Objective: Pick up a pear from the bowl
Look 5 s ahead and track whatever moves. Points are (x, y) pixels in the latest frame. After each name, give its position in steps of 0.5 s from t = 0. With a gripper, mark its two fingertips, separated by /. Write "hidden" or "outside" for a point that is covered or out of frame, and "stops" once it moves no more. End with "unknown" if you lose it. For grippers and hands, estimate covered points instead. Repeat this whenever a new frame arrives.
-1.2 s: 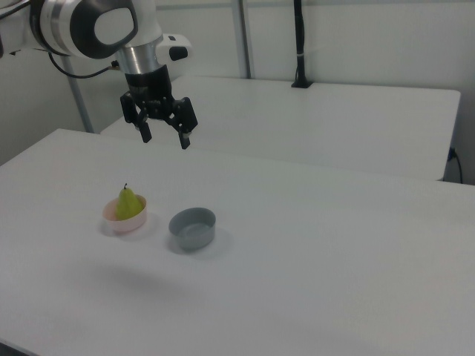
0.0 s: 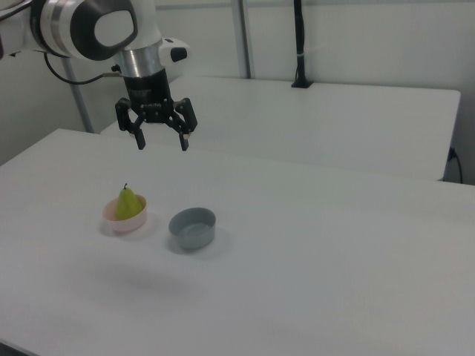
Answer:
green pear: (128, 206) (128, 206) (128, 206) (128, 206) (128, 206) (128, 206) (128, 206) (129, 195) (130, 172) (130, 149) (158, 150)
gripper: (184, 149)/(145, 148) (163, 150)/(123, 152) (134, 158)/(98, 155) (132, 184)/(102, 179) (132, 198)/(106, 194) (138, 205)/(109, 202) (137, 209)/(118, 207) (136, 204)/(118, 202) (128, 173)/(109, 172) (133, 148)/(113, 146) (170, 148)/(148, 145)

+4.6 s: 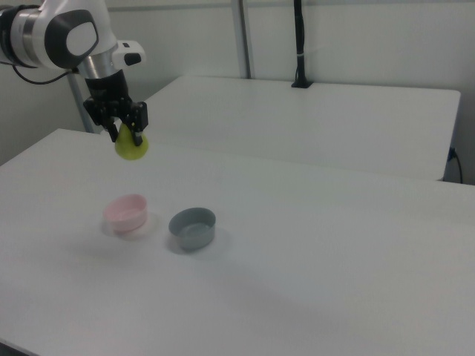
green pear: (131, 143) (169, 153) (207, 162) (235, 181) (253, 207) (272, 233) (280, 244) stops
gripper: (138, 144)/(118, 141) (181, 149)/(159, 146) (217, 158)/(193, 157) (248, 188)/(224, 185) (272, 214)/(249, 211) (289, 242)/(266, 238) (292, 247)/(268, 244) (299, 237)/(262, 231) (260, 198)/(225, 189) (206, 168)/(171, 158) (171, 148)/(137, 138)

